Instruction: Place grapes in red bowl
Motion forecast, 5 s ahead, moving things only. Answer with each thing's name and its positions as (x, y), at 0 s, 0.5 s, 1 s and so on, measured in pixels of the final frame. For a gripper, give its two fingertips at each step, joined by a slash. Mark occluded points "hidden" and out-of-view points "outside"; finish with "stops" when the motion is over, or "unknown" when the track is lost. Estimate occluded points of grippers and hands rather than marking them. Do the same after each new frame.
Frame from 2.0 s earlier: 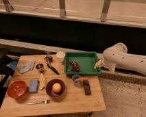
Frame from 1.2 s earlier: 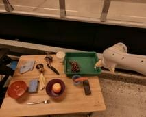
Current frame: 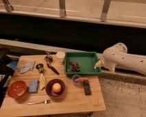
bunch of dark red grapes: (75, 66) (75, 66) (75, 66) (75, 66) (75, 66) (75, 66) (75, 66) (75, 66) (75, 66) (72, 66) (72, 66)
robot's right gripper: (98, 67)/(113, 73) (98, 66)/(114, 71) (86, 61)/(102, 62) (85, 60)/(100, 62) (79, 61)/(93, 64) (70, 63)/(83, 65) (70, 63)/(82, 65) (73, 62)/(85, 66) (72, 65)/(84, 69) (70, 69)/(77, 71) (74, 68)/(75, 69)

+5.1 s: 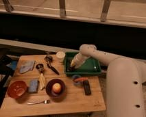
bunch of dark red grapes: (72, 66) (72, 61) (67, 61) (58, 65) (53, 66) (44, 69) (30, 75) (22, 80) (19, 82) (19, 84) (20, 86)
robot's right gripper: (74, 68)/(75, 68) (77, 62)/(78, 62) (72, 62)/(73, 62) (60, 66)/(61, 66) (60, 67)/(61, 67) (49, 68)/(50, 68) (35, 73)/(35, 73) (27, 78)/(28, 78) (25, 80)/(26, 79) (17, 84)/(19, 83) (16, 87)/(24, 83)

